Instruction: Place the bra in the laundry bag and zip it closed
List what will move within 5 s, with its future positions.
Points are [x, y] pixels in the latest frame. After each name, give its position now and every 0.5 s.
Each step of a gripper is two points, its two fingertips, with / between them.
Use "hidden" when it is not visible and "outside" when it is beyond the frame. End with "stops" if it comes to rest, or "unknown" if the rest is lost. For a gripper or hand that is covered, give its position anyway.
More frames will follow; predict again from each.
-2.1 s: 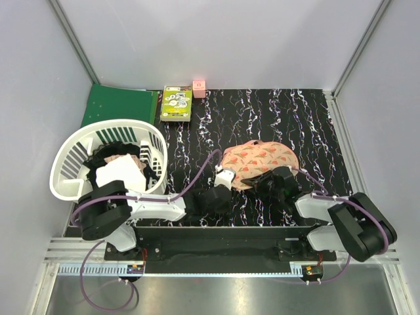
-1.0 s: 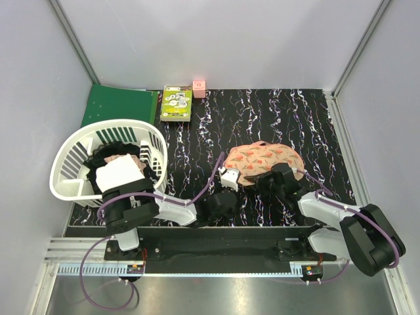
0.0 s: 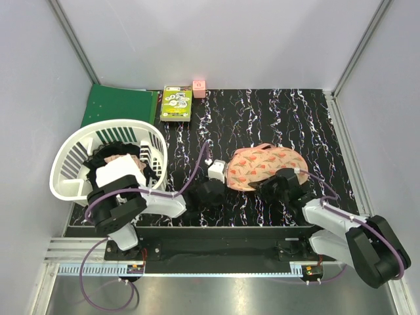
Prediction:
peach floral laundry bag: [265, 167] [242, 156] [241, 156] [243, 157] [234, 156] [238, 158] [235, 159] [231, 158] [233, 161] [234, 164] [238, 162]
robot's left gripper: [228, 189]/[228, 189] [238, 199]/[238, 199] [248, 198]/[248, 198] [240, 199]/[240, 199] [224, 193]/[224, 193] [244, 195]/[244, 195] [243, 195]/[243, 195] [228, 188]/[228, 188] [243, 186]/[243, 186] [249, 192]/[249, 192] [215, 188]/[215, 188]
robot's right gripper: [251, 184]/[251, 186] [246, 168]/[254, 175] [246, 184]/[253, 193] [249, 188]/[249, 188] [246, 178]/[251, 183] [246, 185]/[254, 197] [250, 187]/[251, 187] [250, 171]/[255, 178] [251, 180]/[262, 193] [250, 183]/[253, 189] [259, 178]/[259, 178]

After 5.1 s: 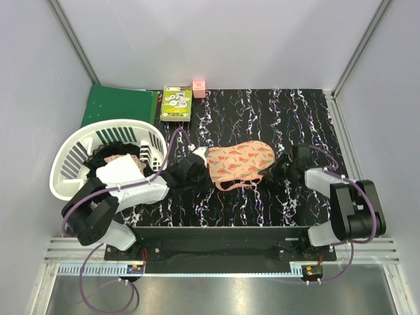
peach floral laundry bag: [240, 161] [238, 159] [242, 160] [240, 158] [248, 158] [260, 162] [261, 163] [260, 163] [254, 163] [246, 162] [238, 161]
robot's left gripper: [213, 186]/[213, 186] [231, 192]/[231, 192] [244, 197]/[244, 197] [220, 193]/[220, 193] [241, 194]/[241, 194] [244, 197]/[244, 197] [246, 198]/[246, 198] [249, 201]/[249, 201] [235, 202]/[235, 202] [220, 190]/[220, 190] [227, 194]/[227, 194]
robot's right gripper: [260, 173]/[260, 174] [258, 168]/[270, 179] [241, 180]/[245, 185] [244, 174]/[244, 175] [247, 172]/[263, 182] [258, 179]/[274, 191] [262, 182]/[276, 194] [255, 188]/[261, 199] [254, 190]/[254, 190] [251, 181]/[251, 181] [245, 179]/[253, 190]

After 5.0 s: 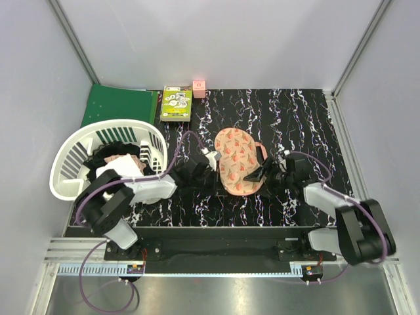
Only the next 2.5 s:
robot's left gripper: [227, 194]/[227, 194] [239, 196]/[239, 196] [231, 190]/[231, 190] [208, 188]/[221, 191] [202, 212]/[216, 221] [199, 220]/[206, 232]
robot's right gripper: [244, 179]/[253, 190] [249, 183]/[254, 192] [253, 183]/[253, 183] [251, 179]/[264, 188] [230, 202]/[249, 204] [240, 209]/[253, 211]

